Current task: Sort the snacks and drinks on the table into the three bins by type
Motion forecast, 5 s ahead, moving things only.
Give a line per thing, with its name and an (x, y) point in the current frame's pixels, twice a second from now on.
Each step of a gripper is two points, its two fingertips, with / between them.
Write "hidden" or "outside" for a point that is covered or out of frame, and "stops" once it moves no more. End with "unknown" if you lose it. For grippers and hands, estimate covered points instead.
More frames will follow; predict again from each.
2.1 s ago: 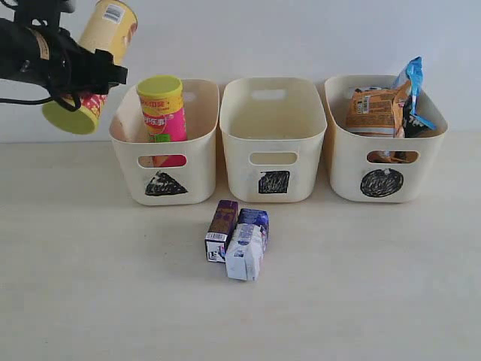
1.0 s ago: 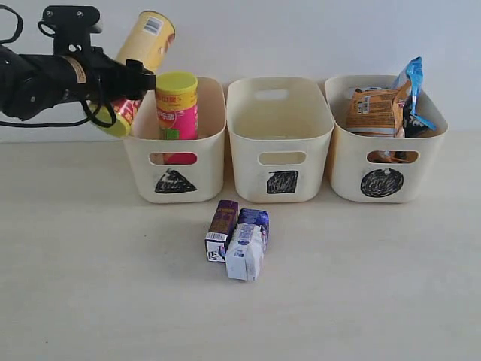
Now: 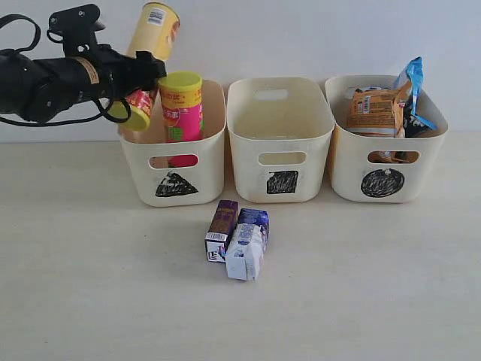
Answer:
yellow chip can: (146, 67) (154, 96) (163, 125) (170, 149) hidden hidden hidden hidden hidden hidden (170, 149)
pink chip can with yellow lid: (183, 124) (189, 125) (195, 126) (200, 126) stops
blue and white milk carton: (247, 244) (247, 244) (247, 244) (247, 244) (247, 244) (247, 244) (247, 244) (248, 244) (252, 244) (256, 244) (264, 224)
robot's left gripper: (128, 73)/(164, 69) (116, 62)/(145, 59) (85, 51)/(88, 51) (106, 85)/(109, 86) (183, 176)/(186, 177) (212, 247)/(266, 264) (213, 270)/(265, 281) (225, 260)/(275, 268) (241, 259)/(274, 262) (241, 258)/(273, 262) (243, 228)/(276, 235)

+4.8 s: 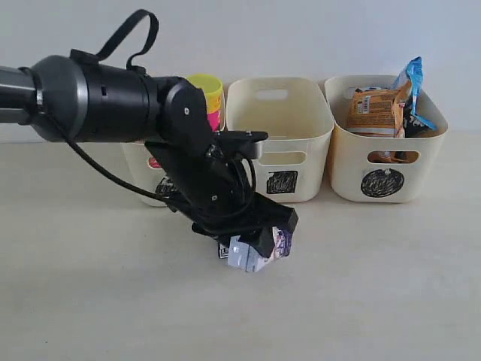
blue and white milk carton: (260, 247) (272, 174) (299, 57) (303, 74) (301, 116) (287, 168) stops
robot's left gripper: (239, 247)/(271, 255) (248, 175)/(282, 179) (270, 68)/(302, 73) (282, 85)/(310, 95) (286, 113)/(313, 121) (281, 94)/(319, 104) (302, 89)/(304, 89) (254, 148)/(256, 149) (213, 194)/(238, 202) (203, 207)/(251, 213) (209, 227)/(251, 230)

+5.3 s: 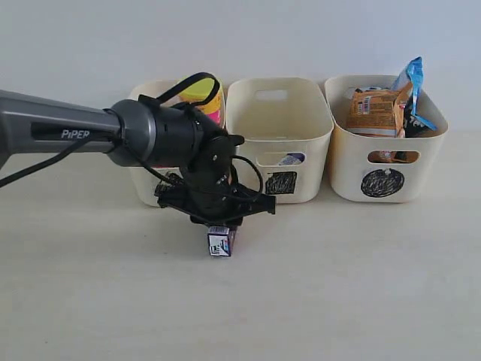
purple drink box: (223, 228) (239, 176) (254, 123) (268, 99) (281, 95) (281, 114) (263, 170) stops
robot's left gripper: (220, 226)/(238, 227) (220, 177)/(239, 180) (240, 122)/(260, 121) (282, 64)/(301, 64) (280, 89)/(296, 92) (276, 89)/(300, 95) (262, 92)/(269, 94) (210, 107)/(212, 107) (44, 90)/(48, 90) outside outside

